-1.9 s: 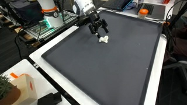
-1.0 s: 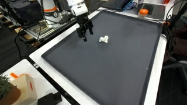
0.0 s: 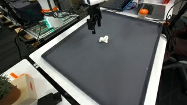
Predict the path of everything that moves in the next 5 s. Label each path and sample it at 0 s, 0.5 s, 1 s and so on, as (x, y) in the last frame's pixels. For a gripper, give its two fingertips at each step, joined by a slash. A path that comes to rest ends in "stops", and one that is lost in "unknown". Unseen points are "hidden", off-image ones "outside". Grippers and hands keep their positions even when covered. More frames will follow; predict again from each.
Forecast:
gripper: (95, 33)/(99, 26) (87, 25)/(96, 22) (91, 12)/(99, 11) (91, 11)/(100, 10) (95, 14)/(104, 16) (101, 24)/(110, 25) (102, 33)/(110, 34) (103, 38)/(110, 39) (104, 41)/(106, 41) (105, 41)/(106, 41) (105, 40)/(109, 40)

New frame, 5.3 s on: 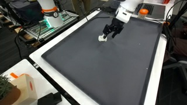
gripper: (105, 38)/(112, 38) (108, 36)/(116, 33) (104, 39)/(112, 36) (102, 39)/(110, 38) (105, 32)/(113, 31) (103, 24)/(112, 23) (104, 22)/(112, 21) (109, 23)/(115, 19) (108, 28)/(113, 24) (104, 30)/(111, 26) (105, 38)/(112, 33)

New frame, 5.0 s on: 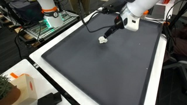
gripper: (105, 38)/(112, 33) (106, 39)/(113, 34) (106, 38)/(113, 33) (105, 41)/(112, 37) (104, 41)/(111, 37) (104, 40)/(111, 36) (105, 41)/(112, 36) (107, 42)/(114, 37) (106, 42)/(114, 37) (103, 36)/(111, 32) (101, 35)/(109, 31)

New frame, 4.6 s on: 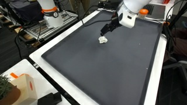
gripper: (102, 36)/(110, 32) (101, 35)/(109, 31) (99, 37)/(108, 33) (98, 37)/(106, 33) (98, 37)/(107, 32) (99, 36)/(108, 32) (100, 37)/(109, 32) (100, 38)/(110, 33) (101, 40)/(110, 34) (100, 40)/(110, 34) (102, 37)/(112, 31)

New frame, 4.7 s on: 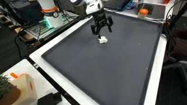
gripper: (101, 38)/(110, 32) (102, 38)/(112, 31) (103, 35)/(111, 28) (101, 34)/(109, 28) (100, 35)/(108, 30) (100, 36)/(108, 30) (99, 35)/(108, 29) (99, 35)/(108, 30) (100, 34)/(108, 29) (100, 33)/(109, 28) (101, 34)/(109, 29)

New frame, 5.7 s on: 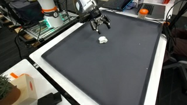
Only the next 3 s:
gripper: (101, 34)/(110, 29) (100, 29)/(108, 23) (106, 19)/(111, 13) (108, 17)/(113, 11) (99, 12)/(106, 6) (95, 1)/outside (95, 0)/outside

